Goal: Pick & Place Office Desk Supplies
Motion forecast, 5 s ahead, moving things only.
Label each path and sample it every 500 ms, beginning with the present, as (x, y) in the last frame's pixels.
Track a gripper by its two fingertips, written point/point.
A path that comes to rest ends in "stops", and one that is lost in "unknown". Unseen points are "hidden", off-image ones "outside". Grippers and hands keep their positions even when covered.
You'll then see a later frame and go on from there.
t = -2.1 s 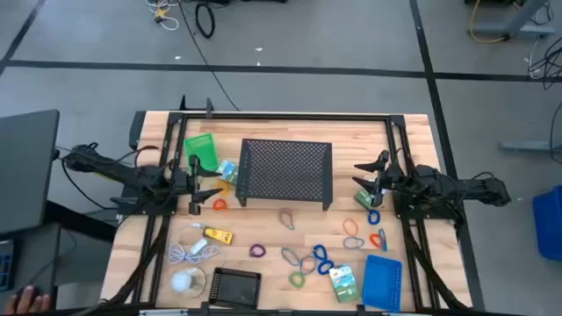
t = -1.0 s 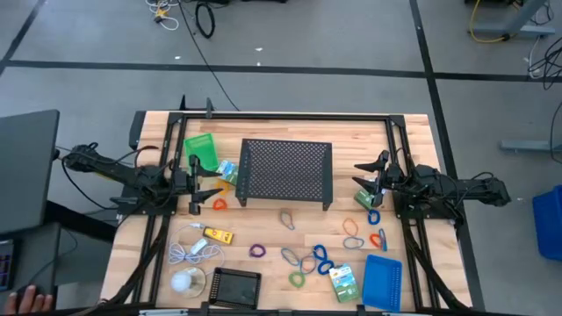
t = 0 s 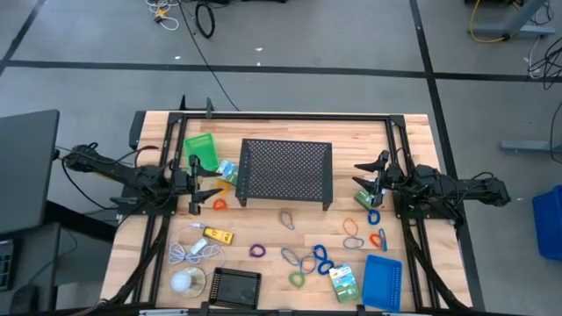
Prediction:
robot's right gripper: (351, 178)/(354, 166) (351, 178)/(354, 166) (351, 177)/(354, 166) (351, 177)/(354, 166) (352, 177)/(354, 166) (357, 171)/(358, 161) (352, 181)/(352, 171) (339, 196)/(339, 187) (326, 223)/(325, 213) (324, 246)/(323, 236) (346, 244)/(347, 237)

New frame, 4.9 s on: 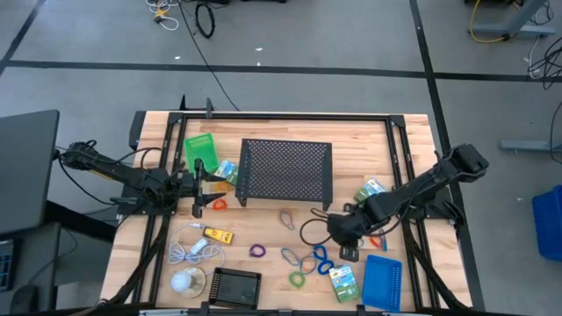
robot's right gripper: (342, 244)/(343, 237) (349, 242)/(350, 235) (351, 241)/(352, 234) (348, 246)/(349, 239) (350, 253)/(351, 246) (351, 250)/(351, 250) (349, 251)/(349, 251) (360, 250)/(360, 250) (378, 266)/(378, 266) (377, 281)/(377, 281) (384, 281)/(384, 280)

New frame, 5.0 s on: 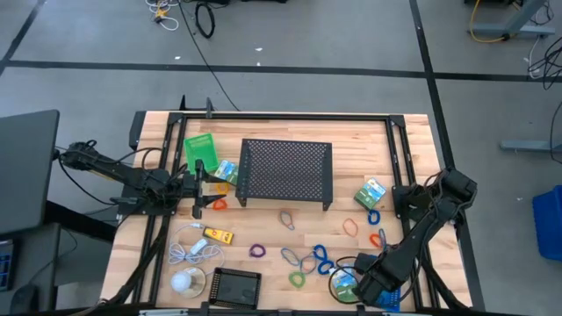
robot's right gripper: (384, 281)/(384, 280) (379, 285)/(385, 273) (375, 281)/(382, 270) (352, 257)/(358, 246) (340, 231)/(346, 221) (344, 236)/(348, 225) (345, 233)/(349, 223) (351, 236)/(355, 226) (350, 236)/(353, 227) (347, 236)/(347, 235) (339, 249)/(339, 249)

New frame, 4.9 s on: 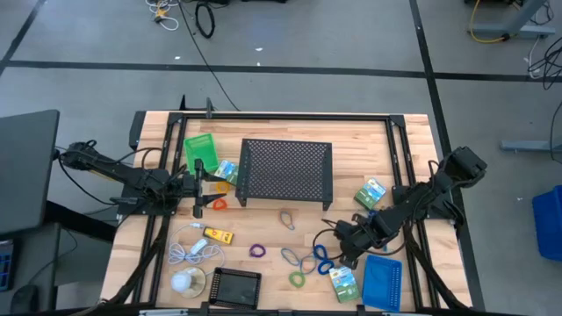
thin orange elastic band: hidden (321, 244) (319, 245) (332, 249) (354, 257) hidden hidden hidden hidden hidden hidden
robot's right gripper: (342, 247)/(342, 247) (321, 249)/(321, 249) (318, 249)/(318, 249) (331, 254)/(331, 254) (355, 262)/(355, 262) (375, 279)/(375, 279) (381, 285)/(381, 285) (378, 291)/(380, 288) (378, 291)/(385, 282) (373, 284)/(380, 277) (377, 255)/(384, 248)

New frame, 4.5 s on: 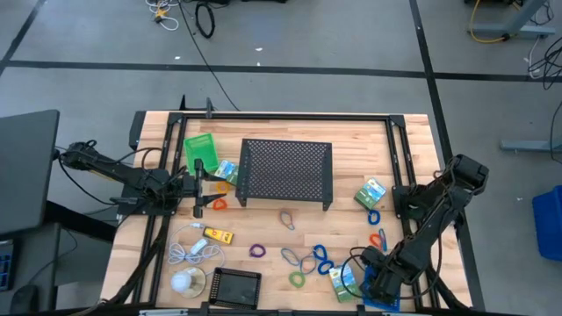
robot's right gripper: (373, 284)/(380, 277) (377, 255)/(384, 248) (375, 240)/(384, 235) (377, 238)/(387, 235) (376, 239)/(385, 236) (374, 237)/(384, 235) (376, 239)/(377, 239) (374, 240)/(375, 240) (375, 233)/(375, 233) (377, 250)/(377, 250) (380, 275)/(380, 275)

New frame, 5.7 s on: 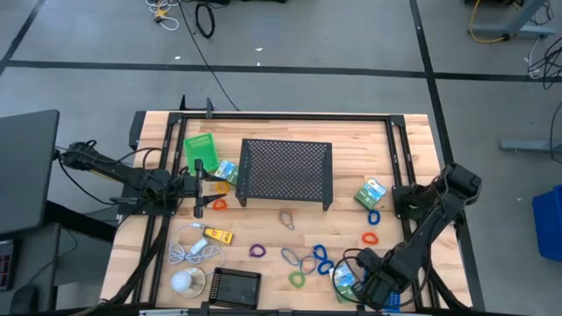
robot's right gripper: (374, 283)/(374, 283) (368, 285)/(374, 280) (367, 280)/(377, 272) (373, 286)/(385, 276) (364, 279)/(376, 269) (372, 267)/(385, 257) (371, 235)/(383, 226) (367, 230)/(376, 222) (368, 223)/(378, 216) (366, 225)/(375, 219) (367, 223)/(372, 219)

